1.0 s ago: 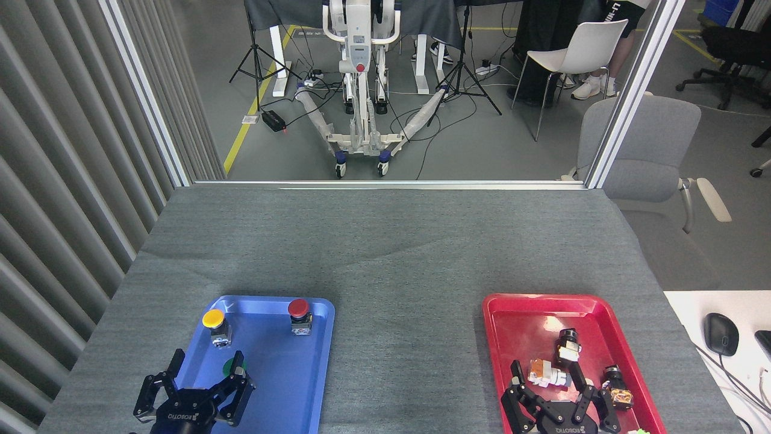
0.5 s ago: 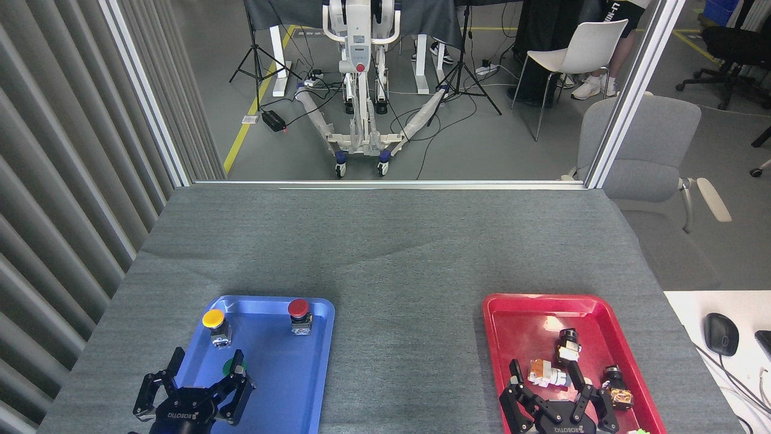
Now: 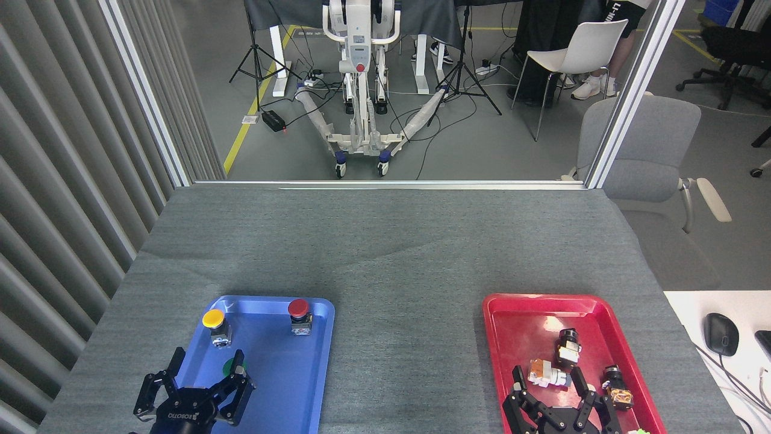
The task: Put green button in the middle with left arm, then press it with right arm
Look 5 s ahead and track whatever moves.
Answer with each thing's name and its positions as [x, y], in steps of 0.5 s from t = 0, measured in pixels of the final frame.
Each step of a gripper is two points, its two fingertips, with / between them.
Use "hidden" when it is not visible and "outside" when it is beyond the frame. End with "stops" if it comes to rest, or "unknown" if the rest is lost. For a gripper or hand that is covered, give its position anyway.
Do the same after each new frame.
green push button: [239, 377] [239, 377] [239, 377] [239, 377] [239, 377] [239, 377] [239, 377] [239, 377] [246, 371] [297, 348] [397, 342]
robot's left gripper: [181, 345]/[235, 346] [181, 345]/[235, 346] [181, 345]/[235, 346] [181, 344]/[235, 346] [182, 349]/[235, 350] [203, 366]/[254, 367] [213, 373]/[262, 373] [224, 370]/[258, 369] [242, 369]/[242, 369] [317, 322]/[317, 322] [412, 328]/[415, 330]
robot's right gripper: [571, 368]/[517, 368] [576, 369]/[522, 370] [579, 371]/[524, 372] [580, 372]/[525, 372] [580, 374]/[525, 375] [581, 374]/[526, 374] [580, 376]/[525, 376] [580, 377]/[525, 376] [580, 378]/[525, 378] [582, 384]/[526, 384] [582, 386]/[527, 386]

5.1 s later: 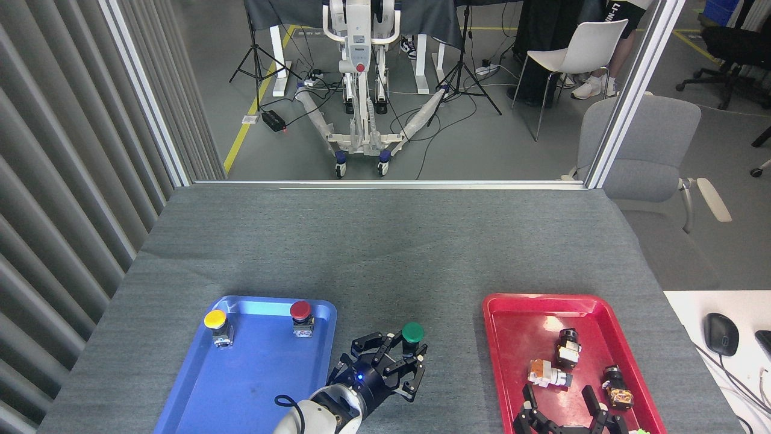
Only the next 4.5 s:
green push button: [412, 341] [417, 353] [413, 357] stops
robot's left gripper: [416, 332]/[419, 334] [407, 336]/[434, 355] [399, 333]/[438, 360] [260, 326]/[312, 332] [230, 335]/[284, 337] [226, 337]/[279, 337] stops
robot's right gripper: [582, 386]/[527, 386] [581, 384]/[526, 383] [577, 384]/[523, 383] [545, 363]/[517, 362] [467, 341]/[467, 341] [422, 339]/[422, 339] [414, 346]/[414, 346] [493, 342]/[443, 346] [577, 362]/[520, 363] [591, 373]/[533, 374]

